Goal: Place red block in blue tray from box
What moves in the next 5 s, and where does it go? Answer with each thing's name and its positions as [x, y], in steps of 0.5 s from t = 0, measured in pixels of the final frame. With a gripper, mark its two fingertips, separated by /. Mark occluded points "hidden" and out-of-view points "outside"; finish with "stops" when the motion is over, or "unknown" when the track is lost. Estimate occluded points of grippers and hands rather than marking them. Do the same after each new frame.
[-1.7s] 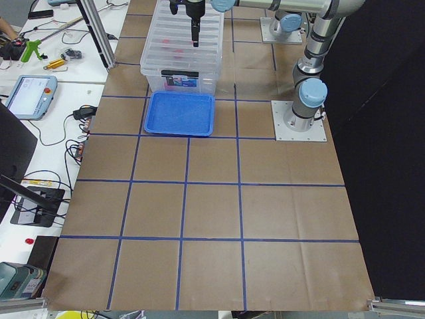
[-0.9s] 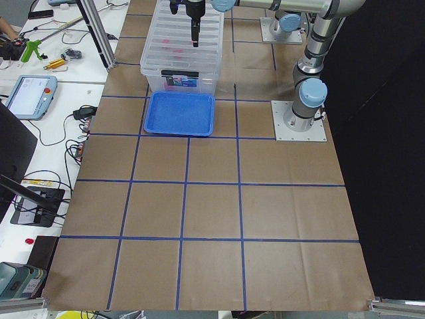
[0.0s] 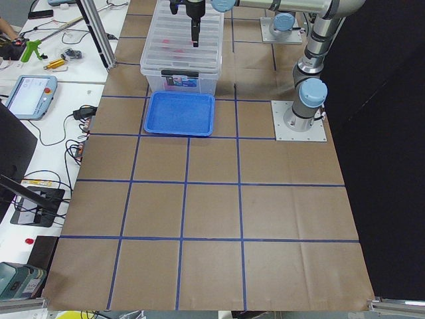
clear plastic box lid: [185, 29] [185, 28] [185, 27] [186, 26] [186, 23] [187, 18] [189, 14] [190, 10] stops
robot's left gripper: [196, 47]/[197, 34] [196, 48]/[197, 35] [196, 47]/[198, 34] [192, 46]/[202, 34] [189, 46]/[206, 40] [187, 54]/[206, 53] [179, 55]/[197, 55] [175, 60]/[192, 60] [178, 70]/[194, 70] [180, 78]/[195, 77] [184, 81]/[192, 81]
robot's right gripper: outside [201, 0]/outside [202, 3]/outside outside outside outside outside outside outside outside outside

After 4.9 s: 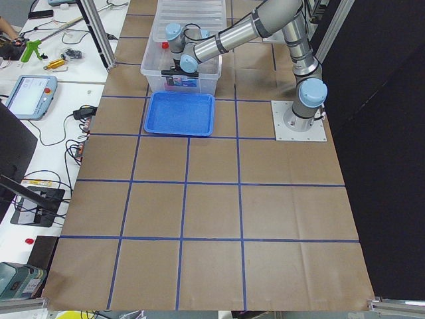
red block: hidden hidden [187, 57] [185, 75] [182, 94] [181, 109] [182, 112] [183, 114] stops
robot's left gripper: [183, 81]/[193, 81] [183, 75]/[189, 75] [184, 61]/[191, 61] [183, 74]/[190, 74] [177, 95]/[184, 96] [179, 111]/[186, 112] [181, 115]/[188, 115] [175, 107]/[190, 108] [176, 71]/[195, 70] [188, 49]/[207, 45] [188, 48]/[201, 38]

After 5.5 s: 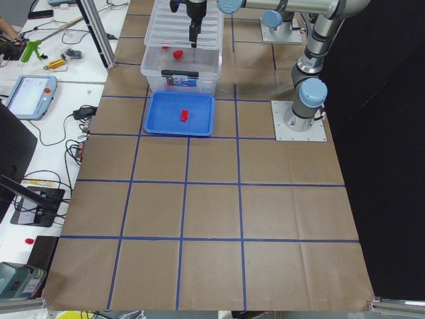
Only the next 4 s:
clear plastic box lid: [187, 12] [186, 16] [185, 20] [184, 26] [184, 27] stops

